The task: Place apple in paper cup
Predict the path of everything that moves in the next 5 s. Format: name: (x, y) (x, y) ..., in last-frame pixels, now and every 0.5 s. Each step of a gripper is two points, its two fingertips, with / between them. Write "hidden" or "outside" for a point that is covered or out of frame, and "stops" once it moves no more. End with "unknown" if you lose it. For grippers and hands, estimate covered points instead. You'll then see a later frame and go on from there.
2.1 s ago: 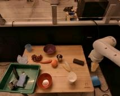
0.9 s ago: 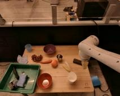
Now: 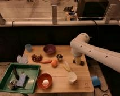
robot's right gripper: (77, 64)/(71, 52) (74, 62)/(68, 51) (72, 62)/(65, 51) (69, 61)/(63, 50) (67, 61)/(60, 50) (64, 61)/(57, 51) (61, 61)/(55, 51) (60, 63)/(53, 53) (58, 64)/(51, 55) (57, 66)/(50, 57) (56, 67)/(48, 59)

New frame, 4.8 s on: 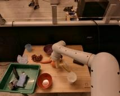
robot's right gripper: (56, 67)/(49, 59) (56, 67)/(48, 60) (54, 68)/(46, 60) (53, 68)/(44, 61) (51, 67)/(42, 61) (50, 67)/(41, 61) (49, 67)/(40, 61) (49, 67)/(40, 60) (49, 66)/(40, 59) (53, 66)/(44, 60) (55, 67)/(45, 61)

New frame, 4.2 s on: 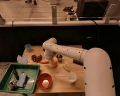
orange-red apple: (54, 63) (55, 63) (55, 62) (55, 62) (55, 62) (55, 62) (56, 62) hidden (54, 57) (54, 56) (53, 56)
robot's right gripper: (52, 66)/(42, 59) (54, 67)/(44, 60) (56, 67)/(46, 61) (55, 66)/(50, 63) (53, 65)/(52, 64) (52, 65)/(50, 63) (54, 65)/(49, 61) (56, 65)/(46, 59) (55, 62)/(48, 58) (54, 64)/(45, 56) (53, 63)/(45, 55)

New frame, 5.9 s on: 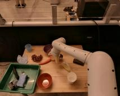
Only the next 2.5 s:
robot's right gripper: (56, 62)/(48, 54) (56, 61)/(48, 54) (54, 60)/(51, 57) (54, 60)/(51, 57) (53, 59)/(51, 58) (53, 59)/(52, 58)

